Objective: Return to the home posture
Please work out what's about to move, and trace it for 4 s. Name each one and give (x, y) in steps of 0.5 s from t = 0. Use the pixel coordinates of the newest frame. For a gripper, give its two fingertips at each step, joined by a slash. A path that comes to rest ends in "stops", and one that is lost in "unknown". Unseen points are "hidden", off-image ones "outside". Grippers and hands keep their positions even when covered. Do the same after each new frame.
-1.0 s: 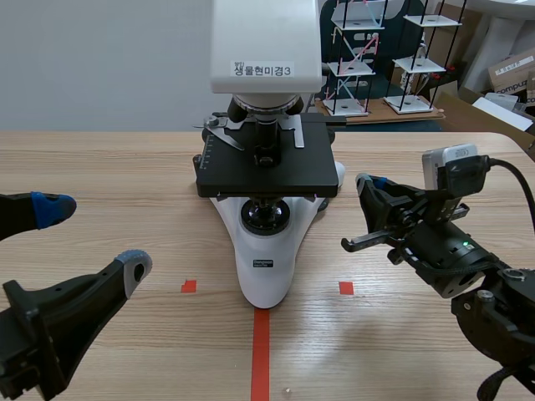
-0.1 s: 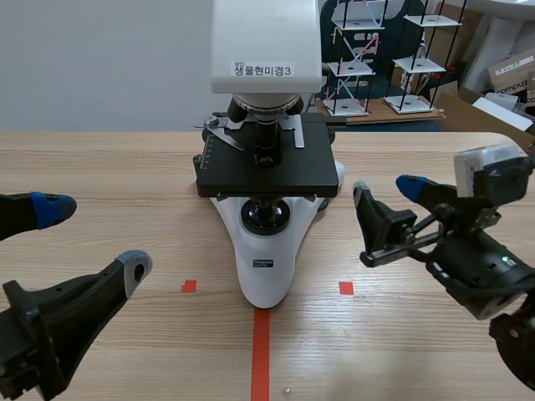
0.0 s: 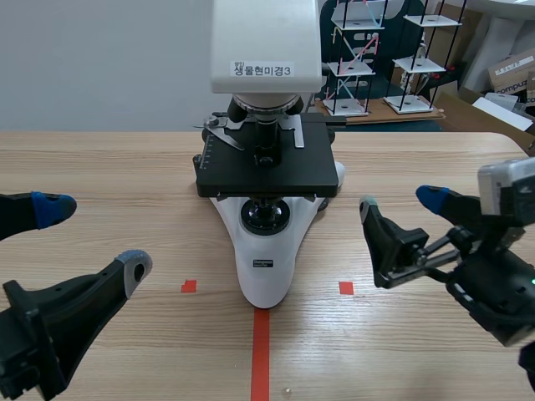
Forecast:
robot's right gripper: (374, 205)/(426, 194) (399, 245)/(483, 201) (405, 279)/(488, 216) (418, 259)/(503, 200) (419, 257)/(504, 199) (419, 257)/(504, 199) (419, 254)/(505, 197) stops

